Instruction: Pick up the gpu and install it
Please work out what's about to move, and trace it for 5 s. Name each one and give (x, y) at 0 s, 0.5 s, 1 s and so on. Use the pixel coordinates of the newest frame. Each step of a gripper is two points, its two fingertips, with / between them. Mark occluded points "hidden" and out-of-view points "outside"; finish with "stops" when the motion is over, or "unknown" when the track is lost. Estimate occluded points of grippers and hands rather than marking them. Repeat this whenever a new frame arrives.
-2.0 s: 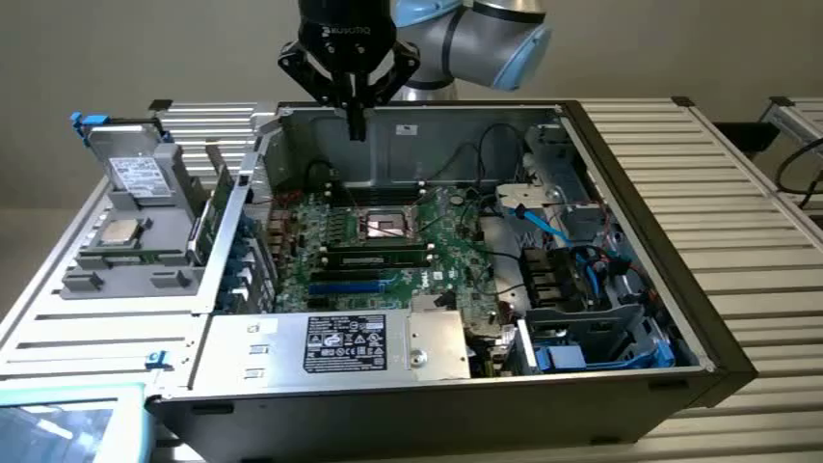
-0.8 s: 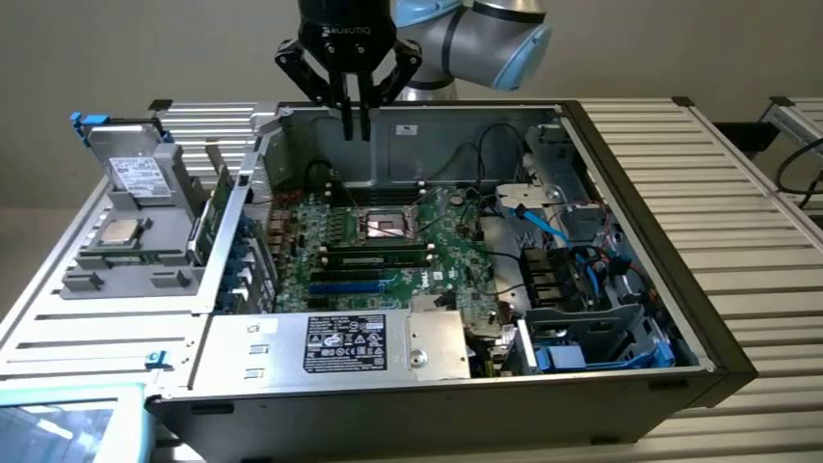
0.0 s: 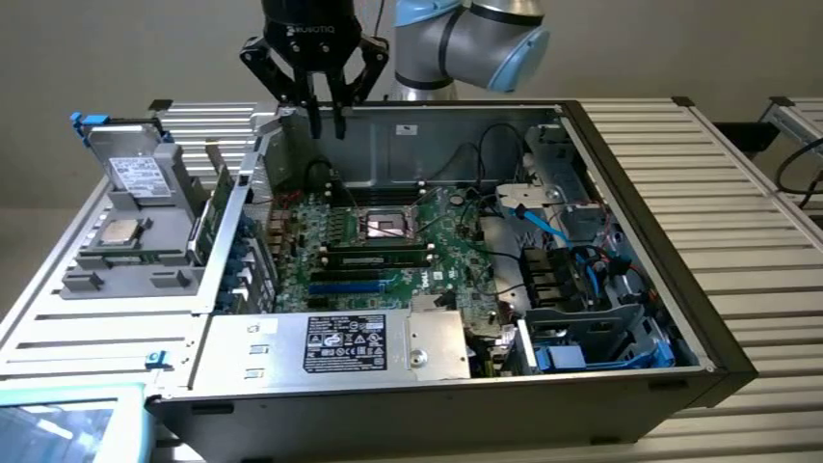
gripper: (338, 132)/(316, 132) (317, 131)/(296, 131) (297, 130)/(276, 130) (281, 130)/(253, 130) (263, 130)/(235, 130) (243, 130)/(216, 130) (225, 131)/(198, 131) (207, 136)/(181, 136) (190, 143)/(164, 143) (189, 152)/(163, 152) (191, 160)/(165, 159)

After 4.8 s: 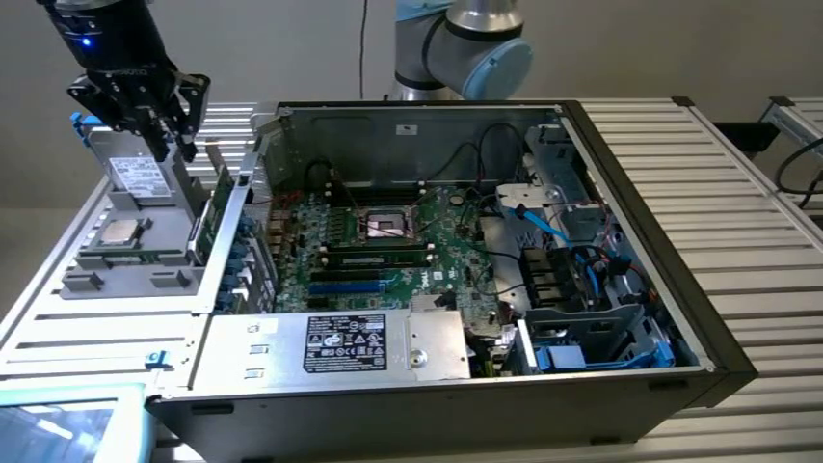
gripper: (190, 157)/(164, 156) (195, 170)/(169, 169) (197, 175)/(172, 175) (197, 176)/(172, 176) (197, 176)/(172, 176) (197, 176)/(172, 176) (199, 179)/(174, 179) (202, 185)/(177, 185) (204, 190)/(180, 190) (206, 195)/(182, 195) (209, 200)/(185, 200)

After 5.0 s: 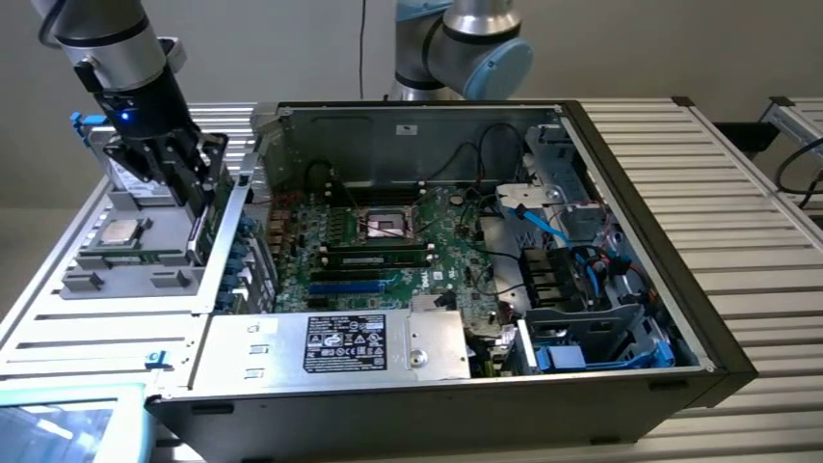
gripper: (209, 200)/(185, 200) (213, 205)/(189, 205) (218, 208)/(195, 208) (219, 210)/(196, 210) stops

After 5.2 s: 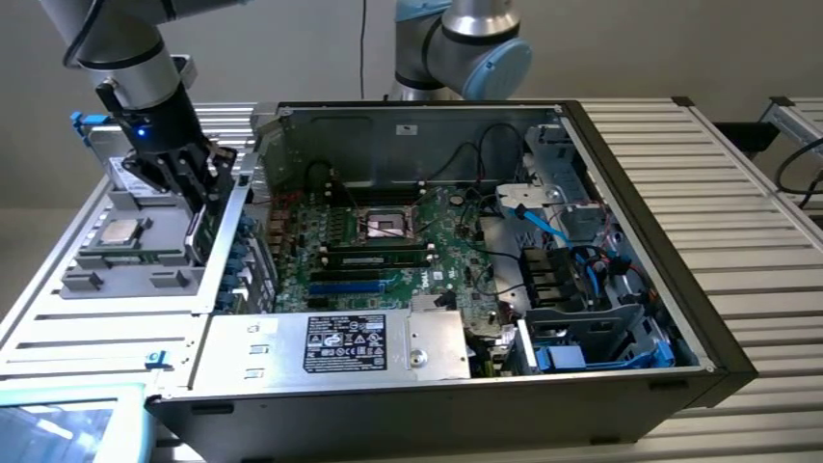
green graphics card: (210, 215) (207, 208) (206, 202) (203, 191) (199, 181) (196, 170) (192, 160) (187, 148) (180, 133) (174, 117) (168, 102)
gripper: (214, 209)/(200, 209) (213, 202)/(200, 202) (212, 193)/(198, 193) (207, 181)/(193, 181) (203, 169)/(188, 170) (199, 158)/(184, 159) (194, 147)/(179, 148) (190, 138)/(175, 139) (184, 122)/(168, 123) (177, 106)/(161, 107) (169, 87)/(152, 88)

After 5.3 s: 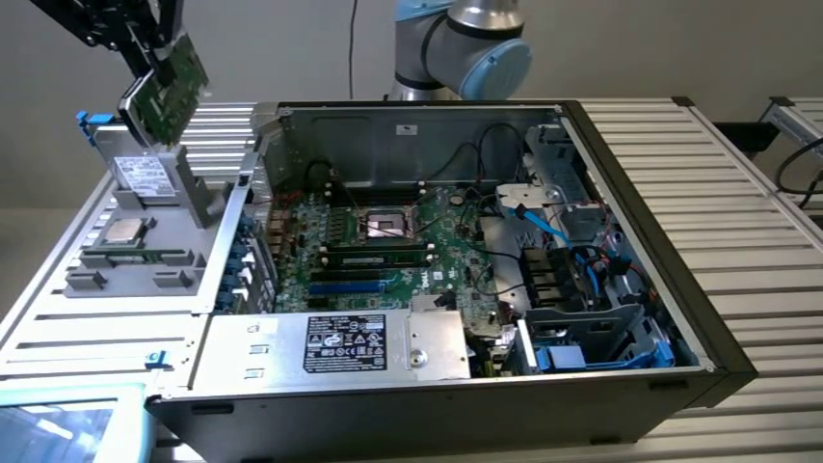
green graphics card: (165, 93) (163, 89) (161, 86) (160, 86) (160, 85) (160, 85) (158, 83) (155, 81) (152, 79) stops

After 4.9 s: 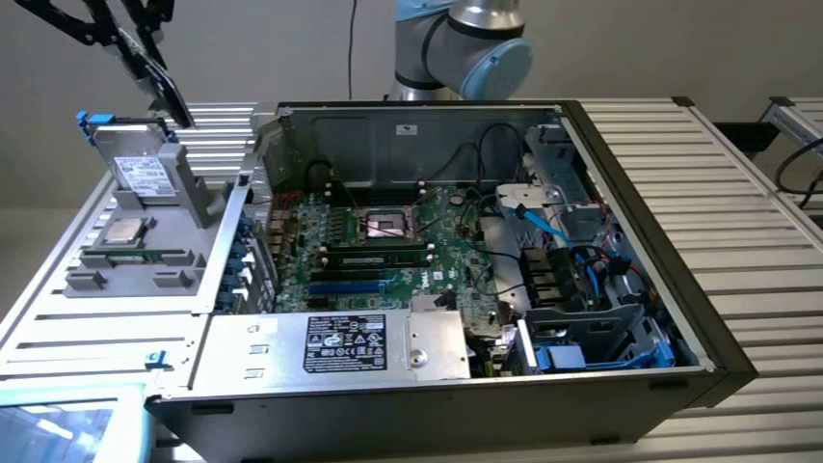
green graphics card: (148, 78) (146, 78) (144, 78) (141, 79) (138, 80) (136, 81) (134, 82) (132, 83) stops
gripper: (156, 67)/(139, 73) (155, 67)/(138, 73) (153, 67)/(136, 74) (150, 67)/(134, 75) (148, 69)/(132, 77) (145, 70)/(131, 78) (143, 71)/(130, 79) stops

